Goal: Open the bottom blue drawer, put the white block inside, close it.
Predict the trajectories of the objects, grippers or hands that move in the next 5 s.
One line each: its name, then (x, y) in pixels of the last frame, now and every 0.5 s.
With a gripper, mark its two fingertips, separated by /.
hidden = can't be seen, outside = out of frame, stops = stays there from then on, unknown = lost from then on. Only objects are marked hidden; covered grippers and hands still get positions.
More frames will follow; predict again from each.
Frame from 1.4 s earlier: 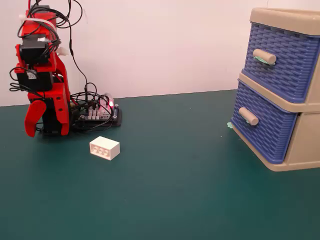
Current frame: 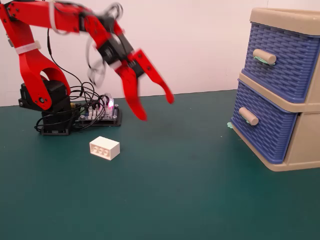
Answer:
blue woven drawer: (273, 121) (273, 121) (272, 121) (270, 121) (260, 121) (250, 122) stops
gripper: (156, 116)/(172, 102) (195, 116)/(197, 97) (239, 119)/(237, 100) (249, 111)/(249, 104) (228, 113)/(229, 108) (199, 109)/(201, 101) (122, 91)/(139, 78) (107, 113)/(120, 105) (113, 142)/(126, 132) (106, 154)/(120, 145) (109, 154)/(117, 149)

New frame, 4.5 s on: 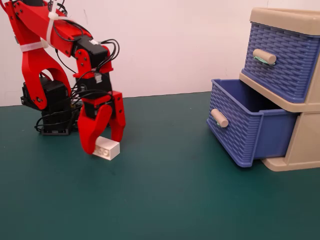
white block: (105, 148) (104, 149) (111, 121) (200, 68) (236, 86) hidden hidden hidden hidden hidden hidden
blue woven drawer: (250, 122) (250, 122) (250, 122) (250, 122) (250, 122) (250, 122) (250, 122) (270, 120) (275, 120) stops
gripper: (106, 154)/(120, 145) (109, 154)/(117, 149) (115, 139)/(123, 135) (204, 57)/(213, 48) (239, 75)/(247, 66) (215, 62)/(230, 46) (202, 110)/(219, 101) (241, 121)/(253, 107) (195, 51)/(211, 35) (48, 104)/(74, 101) (41, 141)/(62, 138)

